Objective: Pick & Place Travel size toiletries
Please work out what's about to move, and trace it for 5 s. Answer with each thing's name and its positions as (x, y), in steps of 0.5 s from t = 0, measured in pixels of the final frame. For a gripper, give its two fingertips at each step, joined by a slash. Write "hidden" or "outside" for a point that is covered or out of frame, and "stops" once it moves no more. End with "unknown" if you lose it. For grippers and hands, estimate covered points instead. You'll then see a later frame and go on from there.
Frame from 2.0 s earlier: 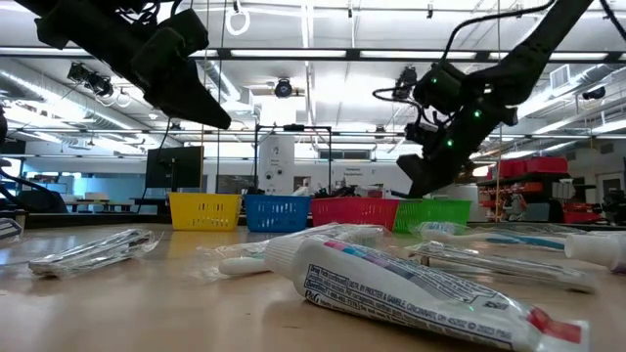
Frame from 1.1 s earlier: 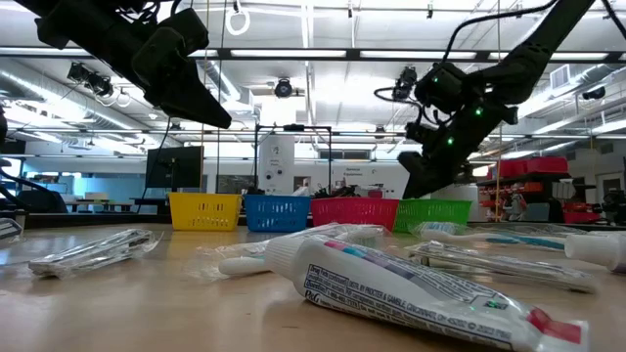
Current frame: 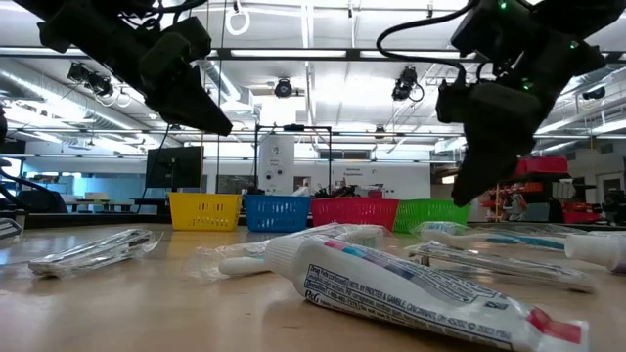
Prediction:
wrapped blue and white toothbrush: (499, 237) (500, 236) (497, 236) (496, 236) (493, 236) (490, 236) stops
wrapped metal nail clipper: (95, 252) (95, 252) (95, 252) (95, 252) (95, 252) (95, 252) (95, 252) (95, 252) (115, 244) (135, 235) (157, 224)
robot's left gripper: (230, 132)/(232, 127) (230, 131)/(232, 127) (231, 131)/(233, 127) (226, 124)/(225, 115) (230, 100)/(233, 89) (204, 145)/(210, 128) (134, 206)/(154, 183) (88, 265)/(115, 252) (113, 262)/(140, 255) (128, 260)/(138, 258) (168, 217)/(172, 218)
robot's right gripper: (456, 199)/(458, 205) (464, 245)/(466, 244) (461, 244)/(462, 244) (459, 244)/(461, 244) (453, 242)/(456, 241) (443, 237)/(445, 235) (417, 197)/(418, 194) (389, 162)/(391, 163) (380, 152)/(383, 155) stops

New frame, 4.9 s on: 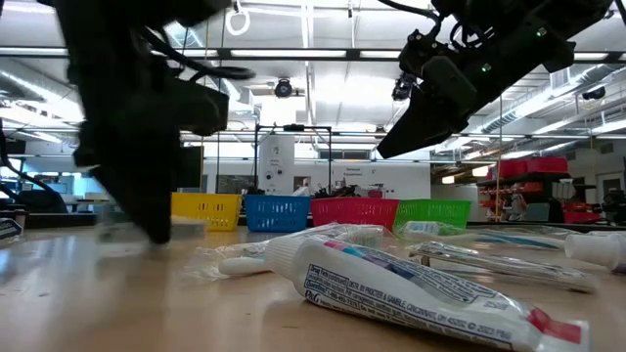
wrapped metal nail clipper: (151, 228) (182, 208) (213, 189) (214, 199) (207, 216) hidden hidden hidden hidden hidden hidden
robot's left gripper: (161, 239)/(165, 240) (206, 152)/(210, 152) (223, 183)/(226, 184) (209, 202)/(211, 204) (206, 220)/(208, 221) (200, 216)/(204, 221) (217, 151)/(223, 152) (250, 98)/(254, 94) (232, 57)/(230, 48) (245, 91)/(241, 77) (244, 113)/(241, 102)
robot's right gripper: (380, 151)/(382, 155) (380, 151)/(383, 155) (382, 153)/(385, 158) (396, 164)/(397, 169) (389, 159)/(389, 163) (390, 161)/(387, 167) (391, 159)/(387, 166) (397, 143)/(392, 158) (399, 92)/(388, 117) (420, 108)/(406, 137) (424, 117)/(406, 149)

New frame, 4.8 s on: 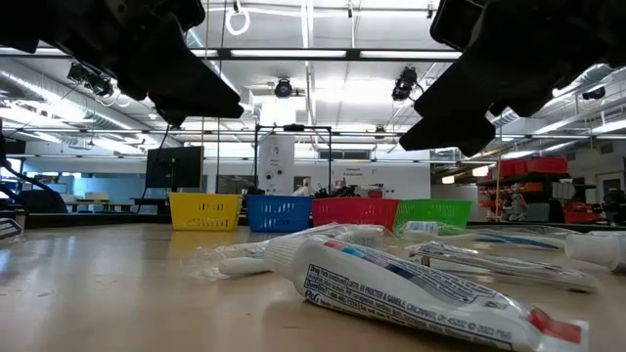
wrapped white toothbrush: (291, 251) (291, 251) (291, 251) (291, 251) (291, 251) (291, 251) (291, 251) (291, 251) (290, 246) (289, 213) (290, 99)
robot's left gripper: (242, 111)/(238, 100) (244, 113)/(241, 103) (241, 111)/(236, 100) (241, 113)/(236, 102) (241, 112)/(237, 101) (229, 91)/(227, 78) (270, 122)/(272, 104) (328, 192)/(343, 174) (311, 257)/(325, 257) (315, 246)/(317, 246) (303, 98)/(305, 97)
robot's right gripper: (421, 113)/(406, 146) (444, 175)/(424, 194) (461, 210)/(444, 222) (467, 202)/(445, 219) (469, 246)/(448, 251) (460, 214)/(438, 222) (432, 197)/(417, 197) (459, 174)/(446, 170) stops

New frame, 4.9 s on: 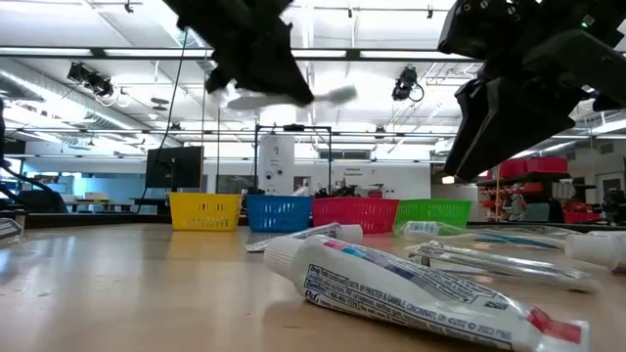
wrapped white toothbrush: (290, 99) (283, 137) (279, 186) (280, 201) (283, 201) stops
small white toothpaste tube: (307, 238) (307, 238) (307, 238) (307, 238) (307, 238) (307, 238) (307, 238) (307, 238) (307, 238) (314, 233) (322, 229)
robot's left gripper: (307, 104)/(309, 102) (290, 138)/(293, 137) (296, 179)/(299, 179) (287, 201)/(291, 200) (286, 187)/(299, 187) (280, 118)/(293, 114) (282, 58)/(287, 44) (261, 41)/(259, 19) (291, 128)/(293, 117) (300, 237)/(307, 239) (299, 248)/(306, 251)
robot's right gripper: (461, 177)/(448, 172) (458, 175)/(446, 170) (449, 172)/(438, 169) (446, 172)/(437, 169) (446, 173)/(437, 169) (490, 200)/(491, 192) (490, 198)/(488, 195) (575, 202)/(550, 209) (525, 179)/(506, 186) (520, 173)/(500, 182) (518, 170)/(498, 180)

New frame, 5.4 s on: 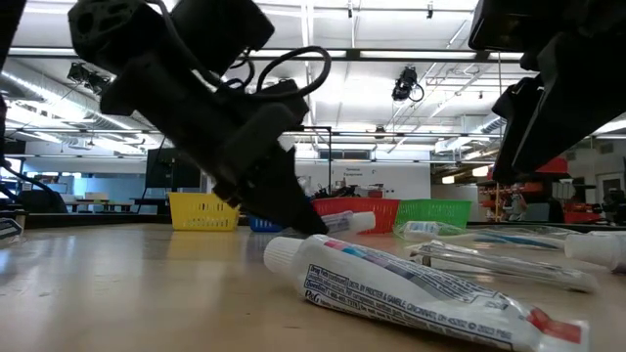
small white toothpaste tube: (328, 226) (372, 161) (344, 170) (362, 178) (358, 189) (356, 196) hidden hidden hidden hidden hidden
robot's left gripper: (318, 234)/(326, 233) (366, 164)/(376, 164) (341, 172)/(348, 171) (357, 179)/(364, 178) (354, 193)/(359, 195) (352, 193)/(359, 198) (351, 151)/(358, 155) (306, 80)/(309, 74) (287, 74)/(286, 60) (280, 71)/(278, 56) (280, 71)/(278, 55)
robot's right gripper: (519, 171)/(498, 180) (519, 171)/(498, 180) (519, 171)/(498, 180) (518, 171)/(498, 180) (518, 170)/(497, 179) (519, 171)/(497, 179) (518, 172)/(497, 180) (517, 173)/(507, 174) (507, 138)/(498, 148) (491, 98)/(480, 122) (613, 161)/(611, 173)

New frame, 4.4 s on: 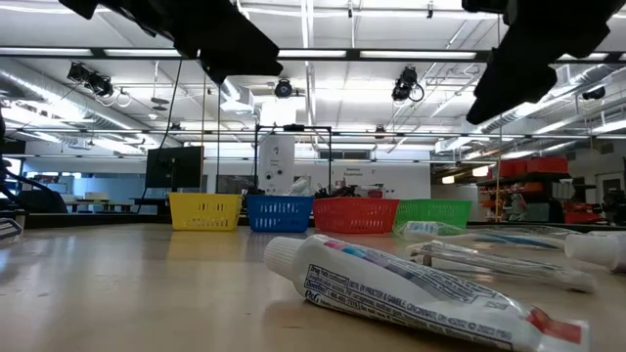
glossy dark comb: (5, 231) (5, 231) (5, 231) (5, 231) (5, 231) (5, 231) (5, 231) (5, 231) (30, 234) (47, 242) (41, 243)
robot's left gripper: (281, 71)/(278, 55) (280, 71)/(278, 55) (278, 68)/(276, 52) (202, 132)/(182, 113) (35, 190)/outside outside outside outside (34, 239)/(30, 240) (45, 235)/(42, 235) (52, 213)/(24, 207)
robot's right gripper: (481, 99)/(473, 121) (591, 153)/(586, 168) outside/(622, 171) (569, 119)/(550, 139) (549, 109)/(533, 130) (549, 109)/(532, 130) (549, 109)/(532, 130) (550, 110)/(531, 129) (548, 108)/(529, 128) (532, 109)/(516, 127) (531, 106)/(515, 125)

